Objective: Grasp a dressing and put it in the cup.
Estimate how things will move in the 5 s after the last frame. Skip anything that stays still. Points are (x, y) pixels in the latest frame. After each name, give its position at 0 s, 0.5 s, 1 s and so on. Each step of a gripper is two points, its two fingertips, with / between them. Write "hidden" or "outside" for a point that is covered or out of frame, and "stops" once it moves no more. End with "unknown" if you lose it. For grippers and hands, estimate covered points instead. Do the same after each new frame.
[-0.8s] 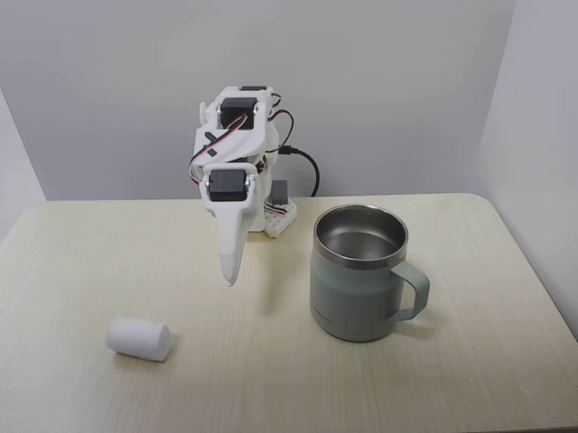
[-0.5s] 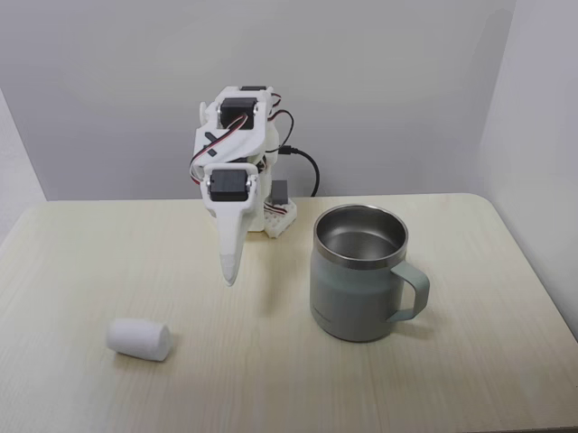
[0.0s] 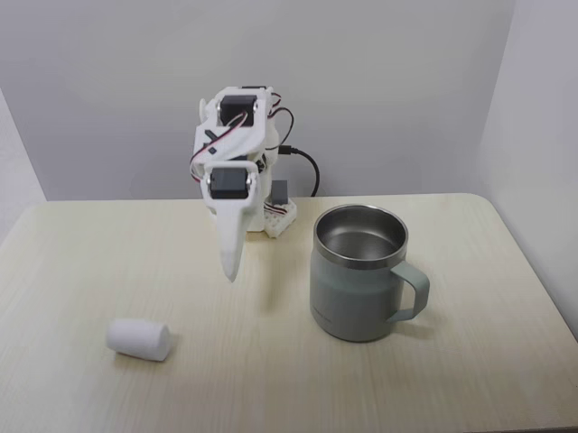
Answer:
white gauze roll: (139, 339) (139, 339) (139, 339) (139, 339) (140, 340) (144, 332) (170, 289) (202, 237) (260, 191) (353, 186) (368, 194)
white robot gripper: (231, 281)/(233, 272) (204, 204)/(210, 198) (133, 240)/(146, 235) (113, 324)/(134, 294) (119, 361)/(140, 324) (134, 353)/(145, 326) (164, 306)/(171, 285) (197, 251)/(204, 235) (260, 203)/(260, 190) (365, 198)/(344, 188) (380, 208)/(356, 196)

